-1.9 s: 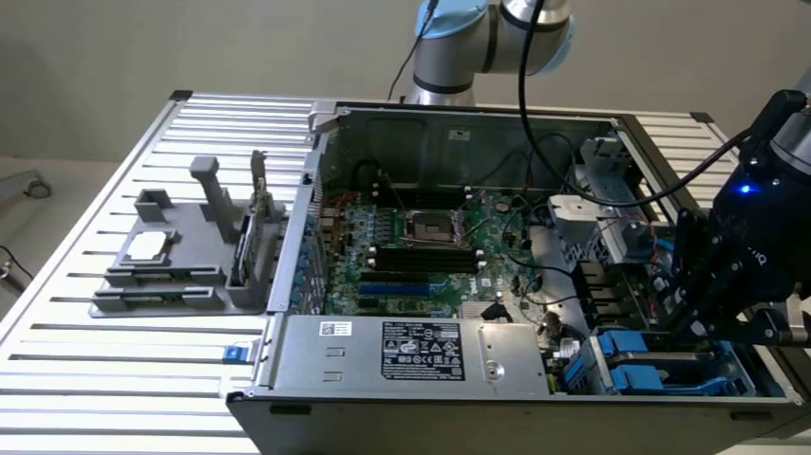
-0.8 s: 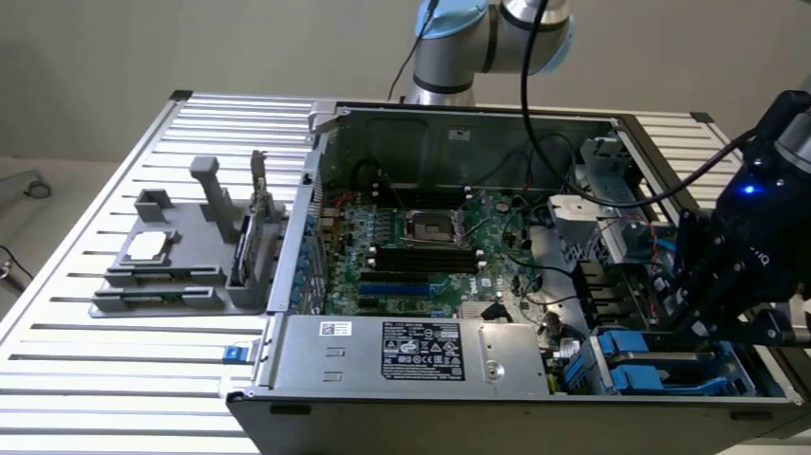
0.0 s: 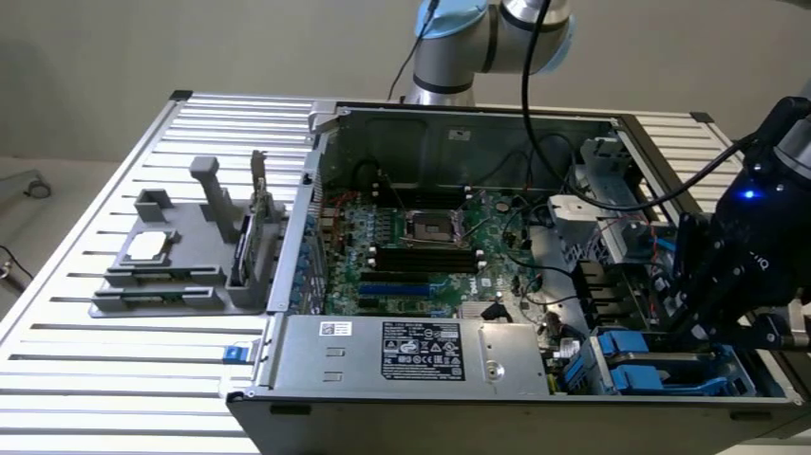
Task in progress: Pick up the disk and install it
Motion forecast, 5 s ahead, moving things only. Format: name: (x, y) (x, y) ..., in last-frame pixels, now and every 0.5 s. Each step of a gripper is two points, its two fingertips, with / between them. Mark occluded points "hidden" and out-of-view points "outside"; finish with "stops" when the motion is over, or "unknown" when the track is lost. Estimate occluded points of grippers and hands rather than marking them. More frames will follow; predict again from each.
black robot gripper: (660, 336)/(670, 349) (659, 336)/(669, 349) (659, 329)/(675, 350) (659, 316)/(684, 353) (659, 316)/(683, 353) (658, 315)/(682, 353) (658, 315)/(681, 354) (653, 307)/(674, 342) (647, 293)/(664, 322) (640, 280)/(654, 302) (633, 266)/(644, 281)

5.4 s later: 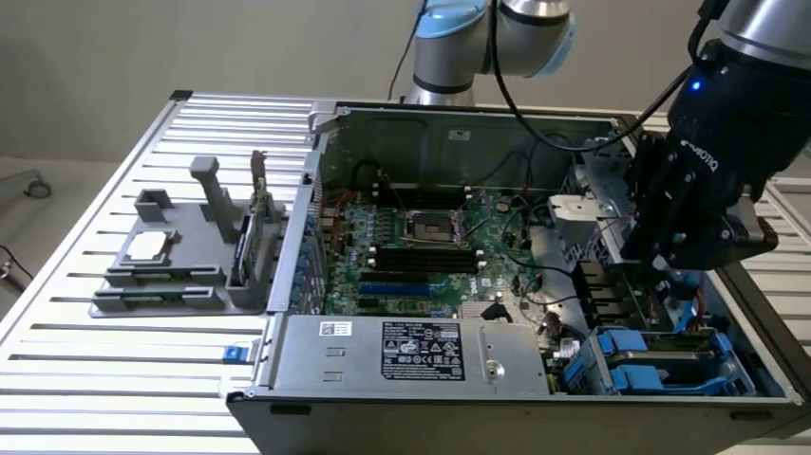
black robot gripper: (627, 255)/(636, 265) (640, 260)/(650, 270) (652, 265)/(662, 275) (664, 270)/(674, 281) (667, 277)/(678, 287) (671, 284)/(681, 295) stops

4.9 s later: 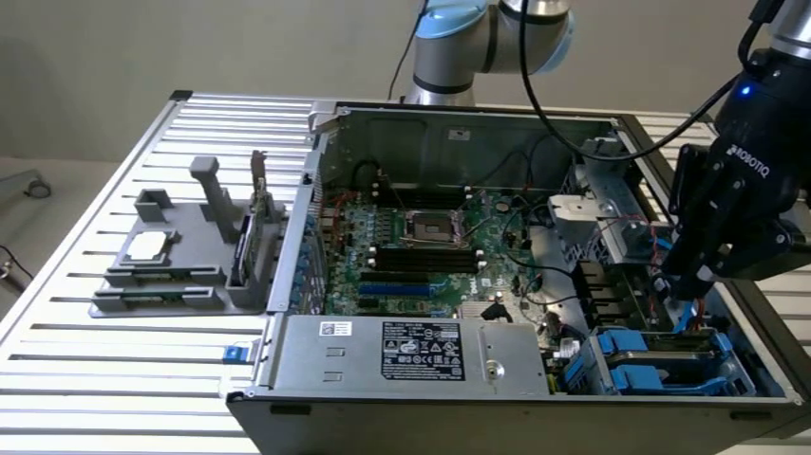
black robot gripper: (669, 289)/(679, 300) (669, 290)/(679, 301) (668, 291)/(678, 301) (667, 292)/(678, 302) (665, 294)/(675, 304) (657, 298)/(667, 308) (651, 298)/(661, 308) (647, 299)/(657, 309) (649, 303)/(659, 313) (652, 307)/(662, 317) (652, 311)/(662, 322)

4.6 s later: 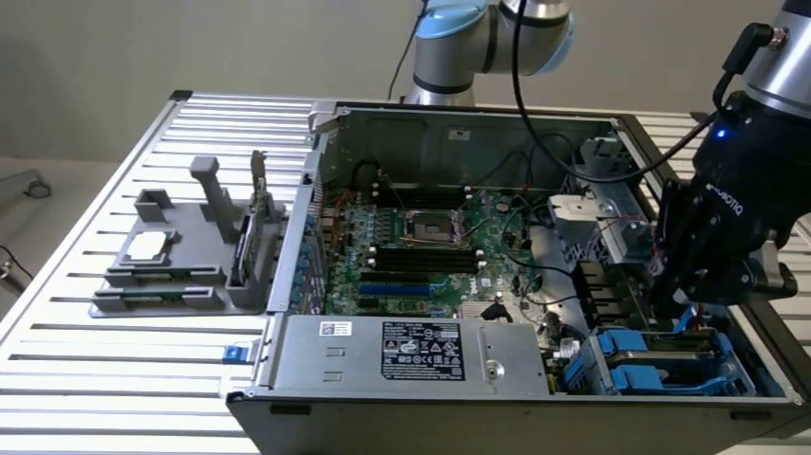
black robot gripper: (653, 308)/(663, 318) (651, 312)/(661, 322) (654, 317)/(664, 327) (656, 321)/(666, 331) (657, 324)/(667, 334) stops

